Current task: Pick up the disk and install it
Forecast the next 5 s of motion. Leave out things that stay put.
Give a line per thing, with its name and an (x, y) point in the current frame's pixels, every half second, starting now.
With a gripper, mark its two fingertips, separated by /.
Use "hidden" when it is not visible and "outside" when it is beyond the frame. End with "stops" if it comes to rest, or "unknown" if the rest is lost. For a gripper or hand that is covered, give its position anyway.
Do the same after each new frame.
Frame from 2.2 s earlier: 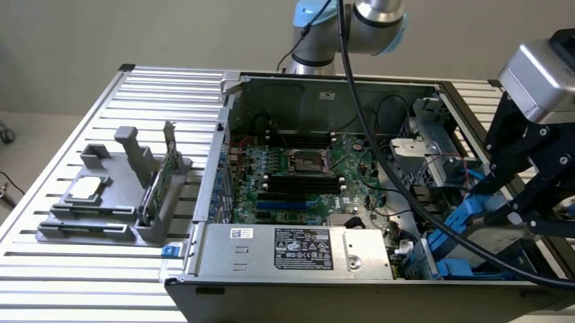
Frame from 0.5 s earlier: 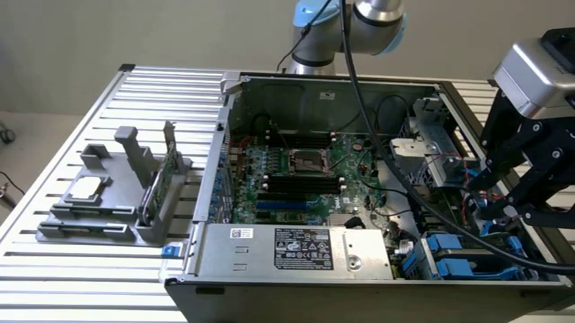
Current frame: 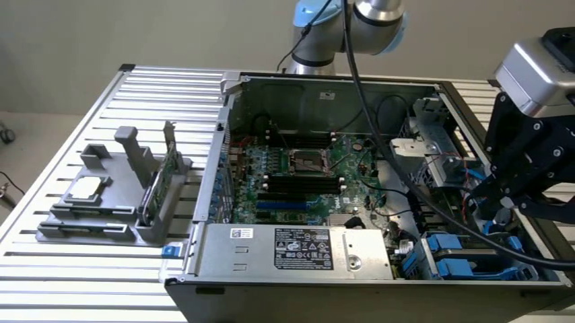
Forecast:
gripper: (481, 200)/(489, 215) (485, 204)/(488, 210) (485, 204)/(488, 210) (485, 204)/(488, 210) (484, 204)/(488, 210) (484, 204)/(488, 210) (485, 204)/(488, 210) (487, 204)/(489, 210) (489, 204)/(491, 210) (491, 204)/(493, 210) (493, 204)/(495, 210)

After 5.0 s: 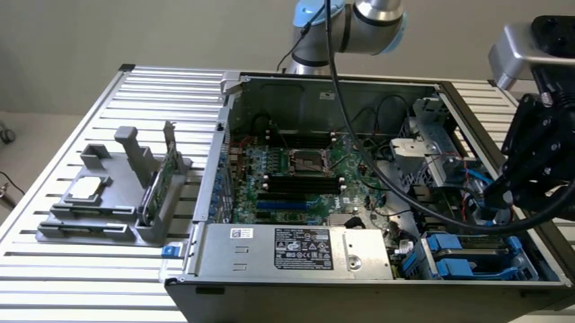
gripper: (493, 204)/(495, 210) (496, 205)/(496, 211) (498, 206)/(498, 211) (501, 207)/(500, 212) (503, 208)/(502, 213) (505, 210)/(504, 212) (507, 212)/(506, 213) (510, 212)/(506, 217) (513, 212)/(506, 219) (516, 213)/(506, 222) (517, 216)/(506, 224)

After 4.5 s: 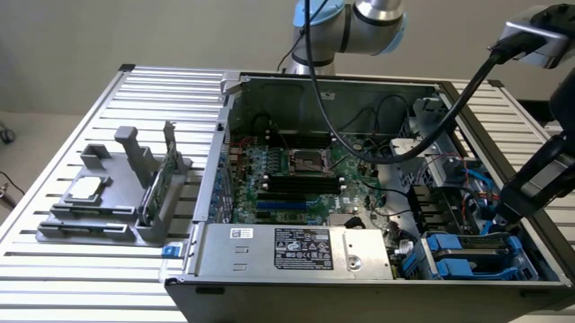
gripper: (516, 213)/(506, 222) (517, 216)/(506, 224) (518, 219)/(506, 225) (519, 220)/(506, 226) (519, 221)/(505, 226) (517, 221)/(503, 226) (518, 222)/(505, 227) (522, 224)/(509, 228) (520, 225)/(507, 229) (518, 227)/(505, 229) (517, 229)/(502, 230)

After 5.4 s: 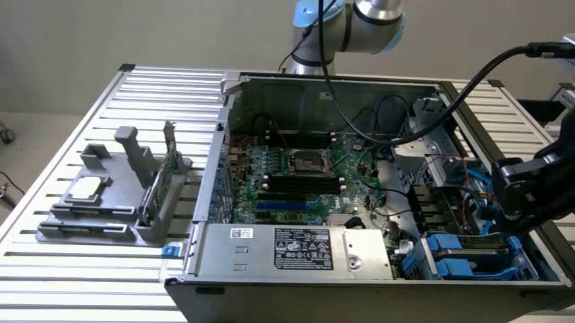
gripper: (516, 231)/(501, 231) (515, 233)/(499, 232) (514, 235)/(498, 233) (511, 237)/(495, 233) (508, 237)/(492, 232) (506, 237)/(491, 231) (505, 233)/(489, 227) (505, 227)/(490, 220) (505, 222)/(491, 216) stops

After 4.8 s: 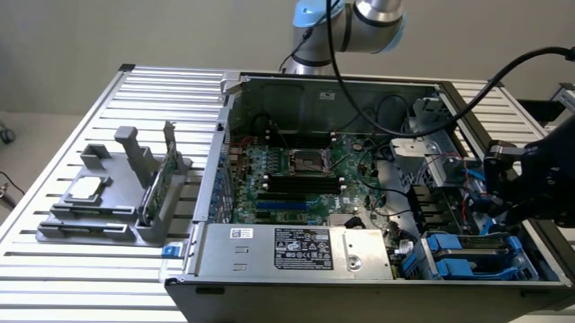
gripper: (508, 223)/(493, 215) (509, 225)/(494, 217) (508, 228)/(494, 220) (508, 231)/(494, 222) (509, 233)/(495, 224) (511, 234)/(497, 225) (512, 236)/(498, 226) (512, 238)/(499, 228) (510, 240)/(498, 230) stops

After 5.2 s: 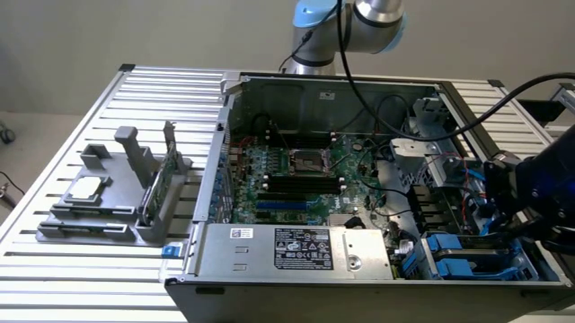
gripper: (507, 240)/(495, 229) (507, 239)/(494, 228) (504, 237)/(496, 229) (500, 234)/(495, 230) (496, 234)/(492, 230) (495, 234)/(490, 229) (493, 235)/(489, 230) stops

